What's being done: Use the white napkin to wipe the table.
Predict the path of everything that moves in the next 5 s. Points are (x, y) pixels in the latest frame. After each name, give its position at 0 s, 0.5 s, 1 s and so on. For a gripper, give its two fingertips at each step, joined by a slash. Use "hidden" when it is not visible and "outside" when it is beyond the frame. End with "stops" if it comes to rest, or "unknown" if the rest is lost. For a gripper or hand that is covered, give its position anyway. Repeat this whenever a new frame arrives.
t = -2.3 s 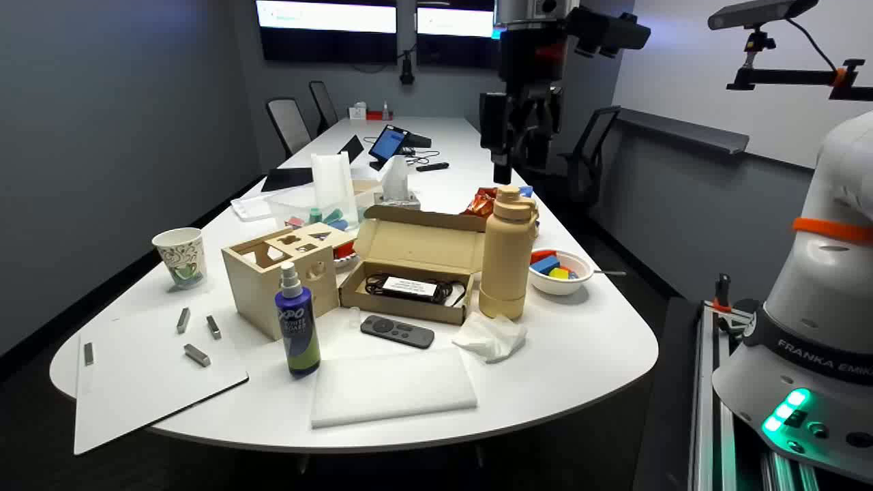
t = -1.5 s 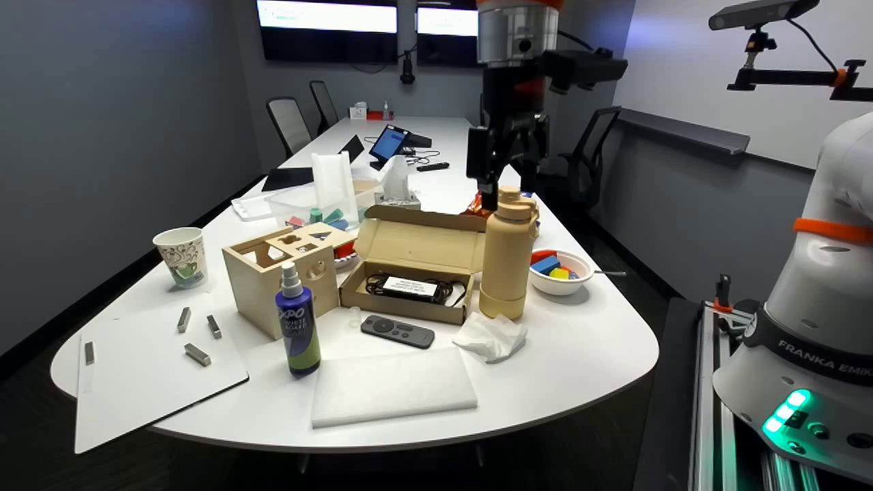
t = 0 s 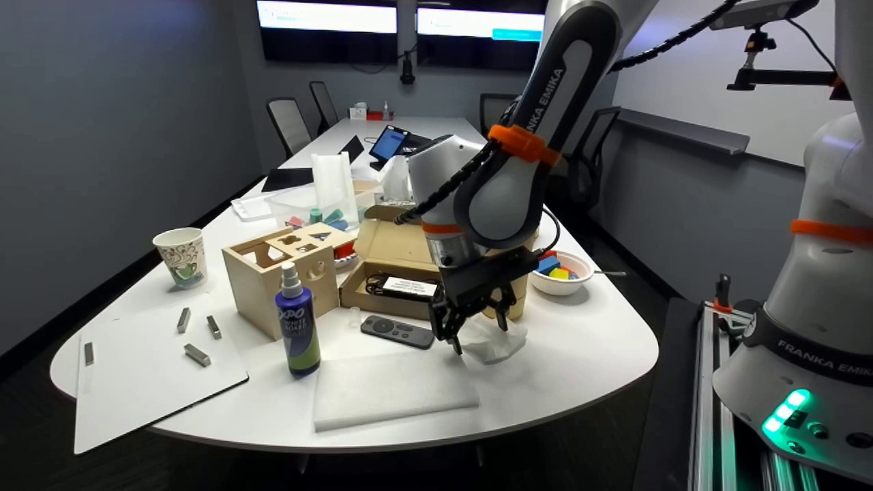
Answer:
crumpled white napkin: (490, 338) (491, 338) (492, 338) (494, 340) (495, 342) (490, 346) (472, 361) (499, 368) (525, 374) (539, 374) (528, 363)
white foam sheet: (393, 387) (396, 374) (399, 360) (408, 361) (417, 364) (408, 369) (390, 383) stops
gripper: (502, 328)/(461, 351) (504, 326)/(462, 345) (509, 329)/(466, 346) (508, 336)/(473, 348) (493, 348)/(484, 351) (485, 352)/(482, 353) (468, 359)/(466, 360) (481, 377)/(478, 378) (512, 385)/(509, 386) (545, 383)/(542, 384) (538, 365)/(535, 365)

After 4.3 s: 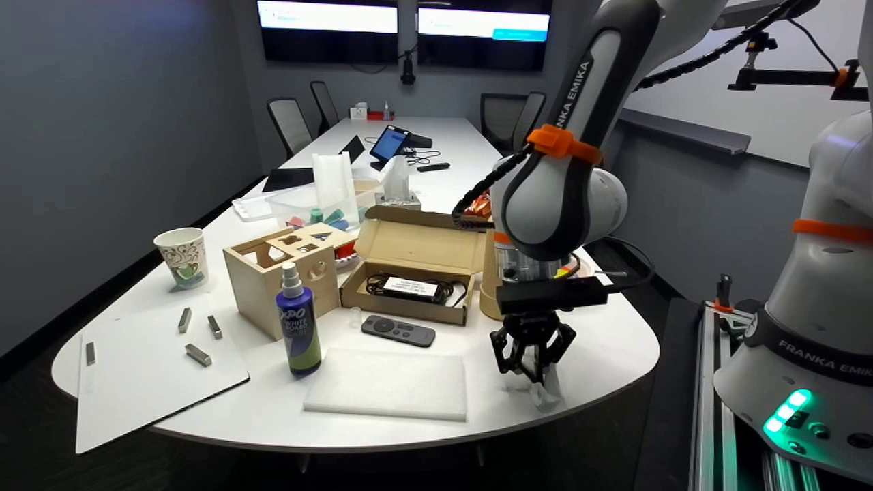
crumpled white napkin: (543, 378) (532, 367) (520, 356) (508, 363) (495, 382) (503, 375) (512, 368) (500, 355) (483, 347) (474, 365) (484, 380)
gripper: (538, 387)/(535, 387) (541, 370)/(538, 370) (524, 360)/(521, 360) (493, 364)/(490, 364) (492, 388)/(489, 388) (500, 388)/(497, 388) (507, 379)/(504, 379) (503, 358)/(500, 358) (475, 351)/(472, 351) (465, 367)/(462, 367) (479, 392)/(476, 392)

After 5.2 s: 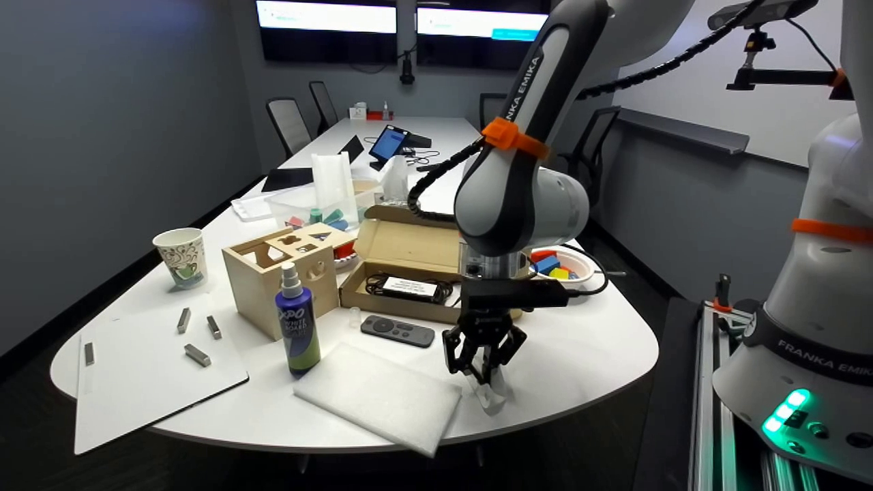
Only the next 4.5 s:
crumpled white napkin: (490, 383) (509, 374) (492, 371) (472, 368) (492, 383) (527, 390) (544, 370) (558, 351) stops
gripper: (485, 389)/(482, 390) (505, 380)/(502, 380) (491, 367)/(488, 367) (463, 372)/(461, 372) (488, 388)/(485, 389) (527, 392)/(523, 392) (541, 365)/(538, 365) (549, 346)/(540, 346) (545, 335)/(507, 334) (514, 316)/(461, 314)

